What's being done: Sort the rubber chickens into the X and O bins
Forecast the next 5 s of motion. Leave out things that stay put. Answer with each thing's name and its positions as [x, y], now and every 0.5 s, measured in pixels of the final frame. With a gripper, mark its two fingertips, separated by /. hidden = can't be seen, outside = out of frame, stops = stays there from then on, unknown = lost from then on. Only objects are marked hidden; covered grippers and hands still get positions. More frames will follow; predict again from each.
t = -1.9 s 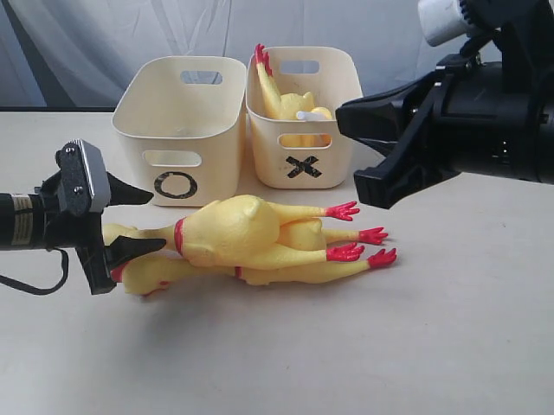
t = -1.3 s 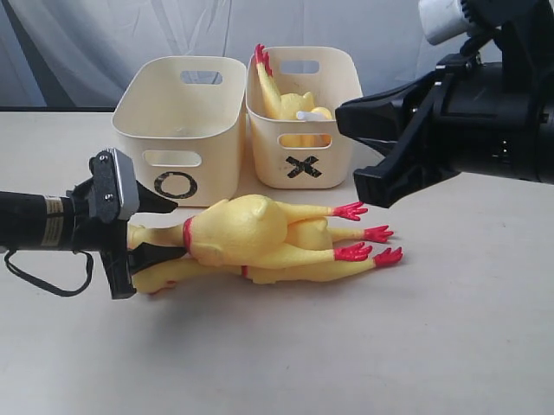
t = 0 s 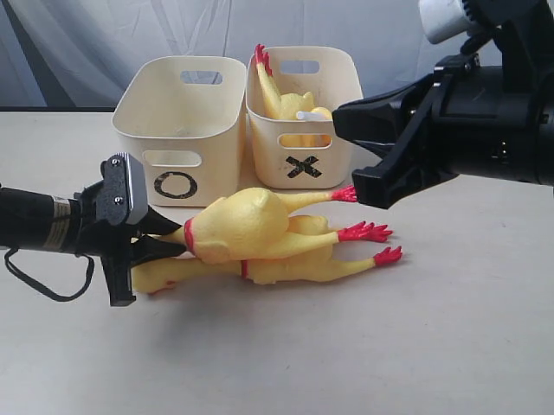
yellow rubber chicken: [240, 227] [218, 192] [194, 155] [169, 116] [161, 105] [163, 114] [164, 126] [164, 126] [164, 127] stops
robot's left gripper: [182, 232]/[185, 253] [168, 223]/[172, 241] [147, 157]/[160, 160] [140, 87]/[154, 82] [147, 110]/[160, 106] [142, 108]/[164, 102] [137, 81]/[160, 74] [155, 19]/[175, 28] [187, 126]/[201, 147] [209, 207]/[222, 250] [188, 249]/[198, 290]
robot's right gripper: [336, 118]/[336, 118] [334, 121]/[334, 121] [329, 128]/[329, 127] [324, 130]/[324, 130] [320, 133]/[320, 133] [320, 133]/[320, 133] [319, 133]/[320, 133] [337, 117]/[338, 117] [399, 98]/[399, 97] stops

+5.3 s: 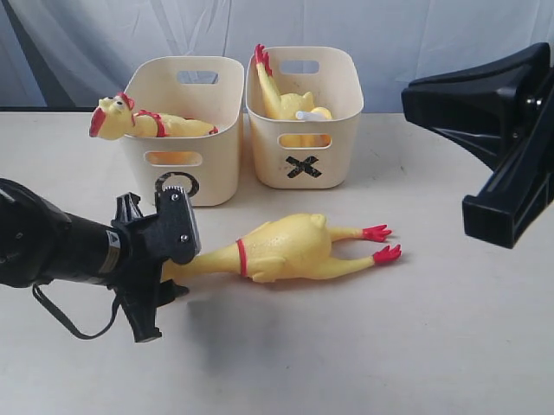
yellow rubber chicken: [264, 255] [269, 243] [291, 254] [332, 262] [293, 150] [206, 28] [179, 23] [195, 48] [201, 66] [205, 106] [203, 119]
robot's left gripper: [177, 257]/[185, 298] [180, 259]/[187, 297] [201, 281]/[204, 307] [235, 294]/[241, 315] [233, 225]/[248, 236] [188, 74]/[207, 67] [179, 50]/[192, 29] [203, 82]/[213, 61] [212, 95]/[221, 76] [214, 103]/[229, 70] [207, 107]/[223, 74]

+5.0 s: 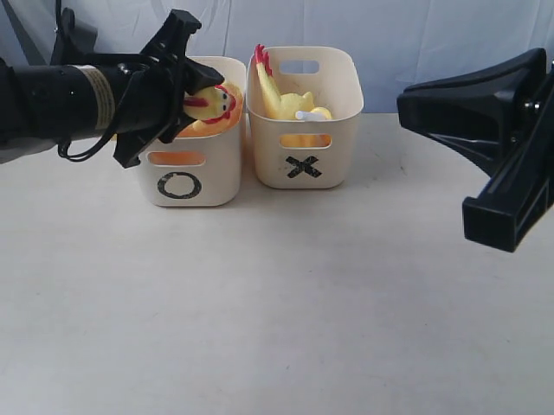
robot's left gripper: [207, 107]/[223, 74] [198, 85]/[214, 27] outside outside outside outside outside outside outside outside outside
robot's right gripper: [394, 107]/[395, 107] [394, 108]/[395, 107] [394, 109]/[394, 109] [466, 86]/[466, 85] [474, 91]/[475, 91] [501, 79]/[502, 79] outside outside outside outside outside

